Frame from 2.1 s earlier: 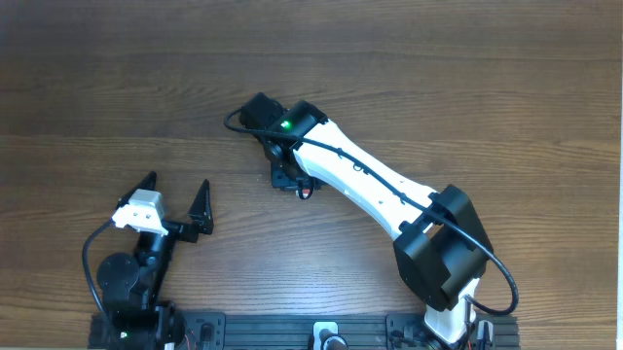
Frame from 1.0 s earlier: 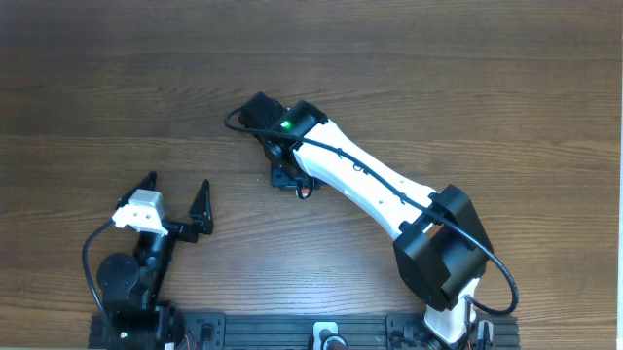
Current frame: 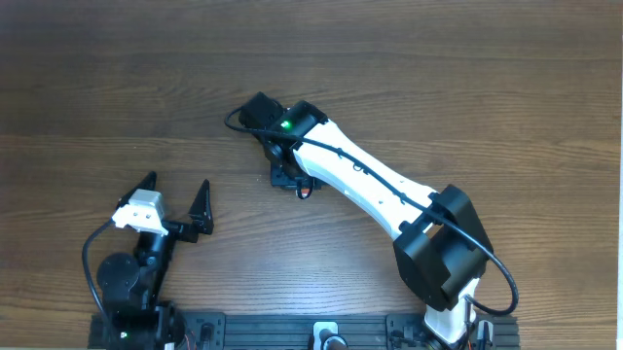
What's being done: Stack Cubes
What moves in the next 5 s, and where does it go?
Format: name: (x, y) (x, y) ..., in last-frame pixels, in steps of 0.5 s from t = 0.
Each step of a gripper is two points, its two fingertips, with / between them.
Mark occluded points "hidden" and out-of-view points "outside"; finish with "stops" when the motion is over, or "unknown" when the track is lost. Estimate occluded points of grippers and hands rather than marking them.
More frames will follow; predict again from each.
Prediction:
robot's right gripper: (300, 180)/(308, 180) (299, 180)/(309, 180) (296, 180)/(312, 180) (281, 173)/(325, 170) (335, 152)/(386, 154) (338, 183)/(382, 188) (344, 184)/(384, 189) (346, 183)/(381, 186) (348, 184)/(379, 186) (351, 186)/(378, 189) (352, 189)/(377, 190)

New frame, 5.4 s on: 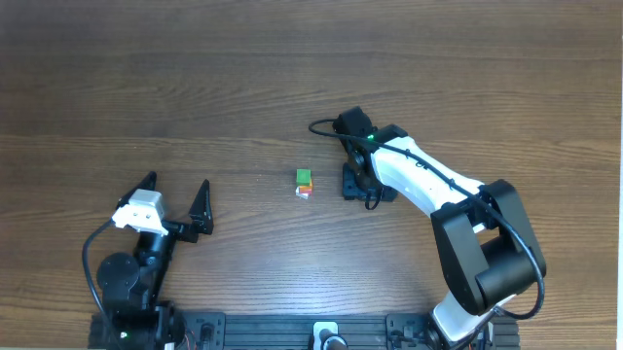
robot's right gripper: (355, 192)/(376, 192) (354, 190)/(369, 190) (355, 190)/(366, 190) (357, 190)/(364, 190) (361, 184)/(368, 184) (321, 159)/(329, 158) (304, 177)/(312, 177) (302, 174)/(309, 174) stops

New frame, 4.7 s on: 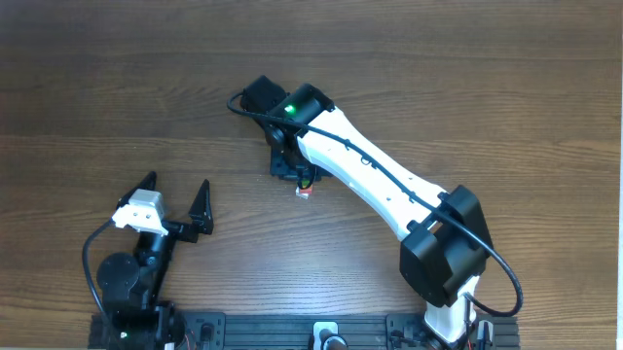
robot's right gripper: (301, 173)/(308, 173) (301, 173)/(307, 174) (301, 174)/(307, 174) (298, 174)/(310, 174) (284, 173)/(326, 173) (326, 111)/(374, 115) (408, 125)/(456, 134) (428, 151)/(480, 158) (442, 158)/(503, 159) (434, 170)/(492, 171) (419, 181)/(472, 179)

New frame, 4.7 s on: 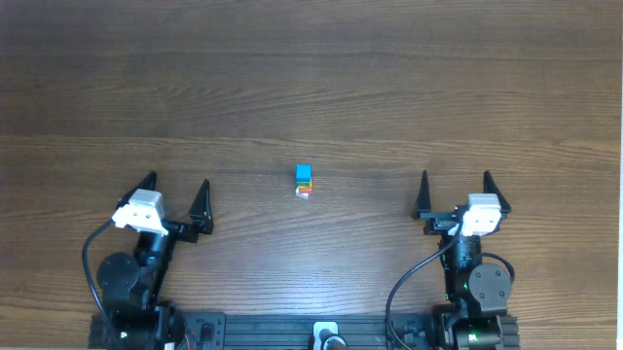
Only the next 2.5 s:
robot's right gripper: (427, 174)/(482, 173) (419, 181)/(471, 179) stops

